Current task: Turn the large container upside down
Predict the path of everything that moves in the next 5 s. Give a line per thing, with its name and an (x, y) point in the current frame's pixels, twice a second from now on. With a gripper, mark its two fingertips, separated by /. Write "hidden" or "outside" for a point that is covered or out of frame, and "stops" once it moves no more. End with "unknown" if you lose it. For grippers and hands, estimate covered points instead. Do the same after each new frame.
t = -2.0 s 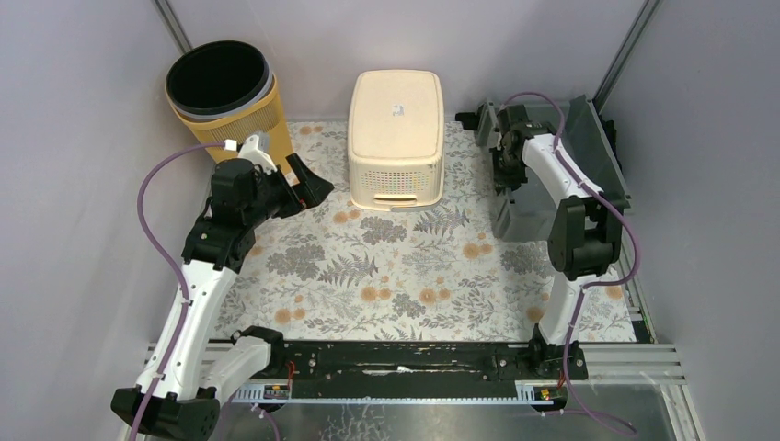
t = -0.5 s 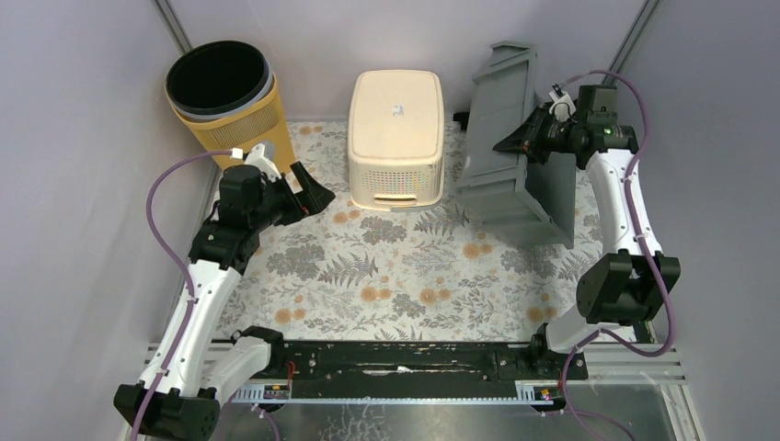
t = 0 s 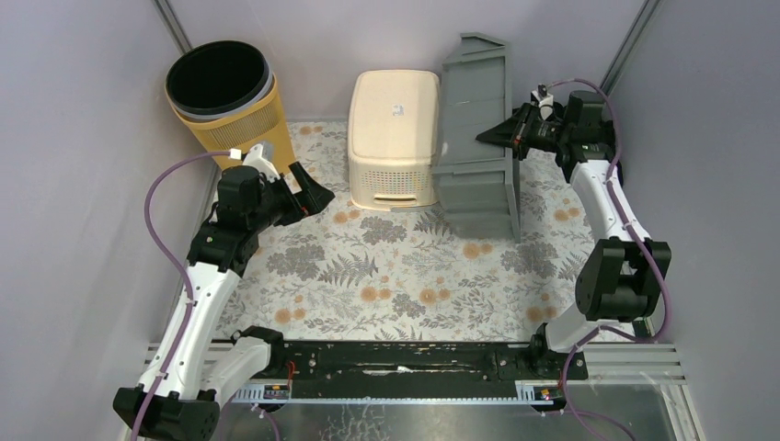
large grey crate: (478, 140) (442, 137) (411, 138) (415, 138) (422, 140) (433, 143) (441, 144) (444, 145) (438, 151) (441, 155) (457, 158)
cream perforated basket: (395, 139) (361, 140) (326, 145) stops
robot's right gripper: (477, 136)/(477, 139) (446, 129)/(446, 132) (415, 132)/(414, 135) (418, 124)/(417, 127) (437, 132)/(435, 135) (460, 139)/(455, 149) (476, 144)/(471, 155) (485, 147)/(482, 157) (487, 168)/(487, 174) (487, 178)/(488, 182) (520, 176)/(522, 180)

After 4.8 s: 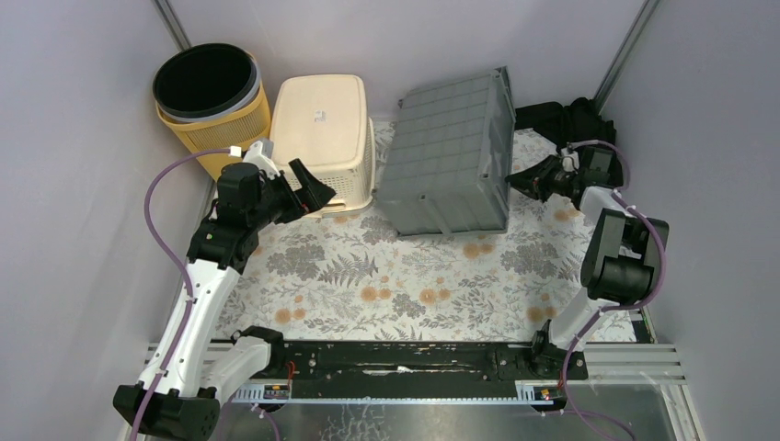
large grey crate: (448, 157) (473, 160) (490, 166) (500, 174) (502, 175) (502, 175) (507, 175) (516, 174) (531, 171) (546, 168) (561, 166)
robot's left gripper: (309, 201)/(337, 191) (318, 204)/(346, 194) (340, 211)/(369, 204) (355, 219)/(384, 214) (354, 209)/(383, 205) (344, 201)/(375, 198) (339, 203)/(371, 200) (341, 202)/(373, 199) (341, 203)/(373, 199) (341, 202)/(374, 197) (305, 171)/(338, 158)
robot's right gripper: (508, 177)/(509, 182) (535, 183)/(536, 187) (545, 194)/(547, 199) (552, 186)/(558, 201) (533, 136)/(547, 151) (408, 165)/(430, 164) (392, 200)/(414, 194) (424, 214)/(446, 210) (457, 198)/(478, 200) (460, 171)/(481, 177) (435, 155)/(458, 158)

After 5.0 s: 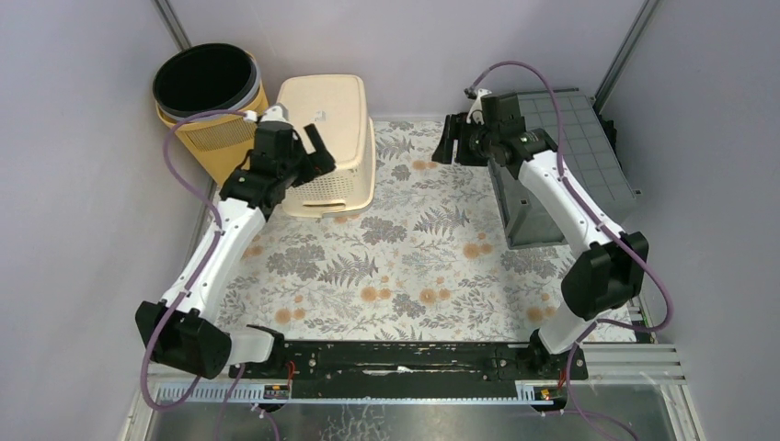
cream perforated basket: (322, 146) (322, 146) (322, 146) (327, 144) (361, 144) (418, 128) (420, 128) stops
robot's left gripper: (301, 170)/(334, 156) (254, 174)/(283, 151) (237, 191)/(263, 165) (251, 194)/(277, 171) (299, 189)/(329, 174) (387, 156)/(417, 152) (368, 136)/(400, 133) (299, 165)/(332, 165) (280, 202)/(313, 201) (285, 226)/(316, 225) (294, 237)/(324, 233)
robot's right gripper: (434, 157)/(457, 159) (420, 189)/(442, 189) (418, 201)/(439, 201) (417, 204)/(439, 203) (425, 210)/(447, 208) (456, 196)/(484, 197) (451, 202)/(478, 204) (431, 193)/(455, 197) (434, 172)/(456, 179) (433, 182)/(457, 189) (418, 206)/(444, 208)

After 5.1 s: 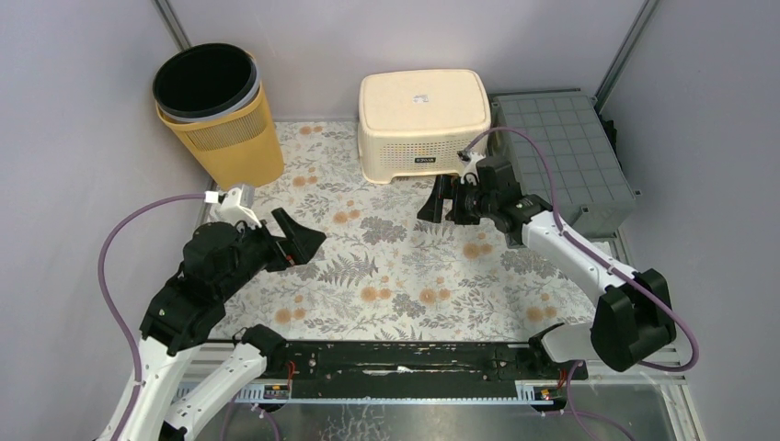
robot's right gripper: (419, 214)/(445, 216) (418, 221)/(444, 222) (416, 224)/(442, 225) (416, 227)/(442, 228) (411, 230)/(436, 230) (409, 235)/(431, 230) (412, 241)/(433, 231) (412, 242)/(434, 233) (409, 241)/(431, 234) stops

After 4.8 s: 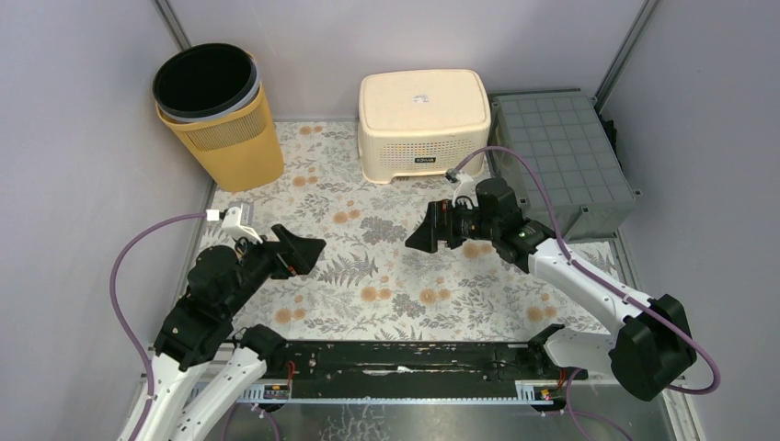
robot's left gripper: (297, 243)/(325, 241) (298, 242)/(327, 240) (302, 239)/(333, 234) (281, 156)/(319, 144) (241, 96)/(279, 80) (222, 78)/(261, 62) (237, 110)/(274, 97) (237, 124)/(271, 109) (236, 110)/(268, 92) (218, 81)/(249, 56) (225, 88)/(260, 70)
robot's right gripper: (406, 242)/(427, 236) (406, 243)/(426, 237) (405, 244)/(425, 238) (405, 245)/(425, 239) (408, 253)/(427, 248) (410, 256)/(427, 252) (409, 258)/(426, 255) (408, 261)/(426, 257) (406, 262)/(423, 258) stops

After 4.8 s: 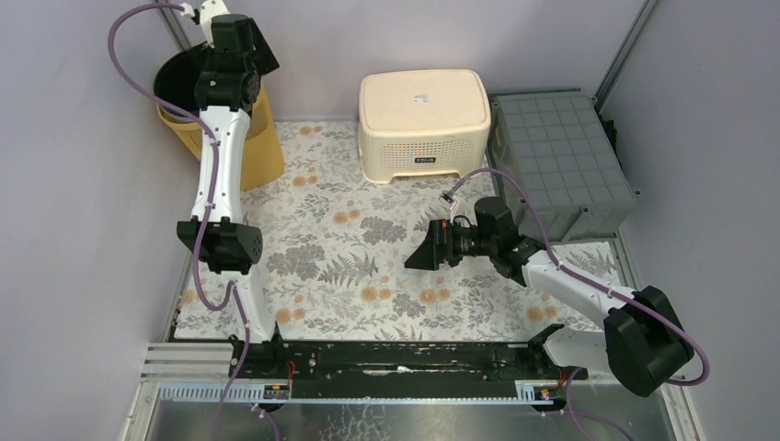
robot's left gripper: (221, 74)/(256, 54) (233, 96)/(269, 81) (265, 52)/(305, 55) (249, 50)/(289, 54) (262, 15)/(302, 13) (218, 48)/(255, 29) (221, 65)/(253, 48) (230, 81)/(262, 63) (241, 98)/(271, 81) (272, 67)/(311, 68) (231, 45)/(272, 48)
robot's right gripper: (405, 264)/(421, 260) (406, 266)/(421, 263) (406, 269)/(422, 267) (413, 267)/(429, 263) (421, 275)/(438, 270) (425, 290)/(441, 285) (427, 300)/(442, 294) (429, 306)/(442, 299) (429, 306)/(442, 298) (426, 303)/(438, 298) (421, 285)/(435, 280)

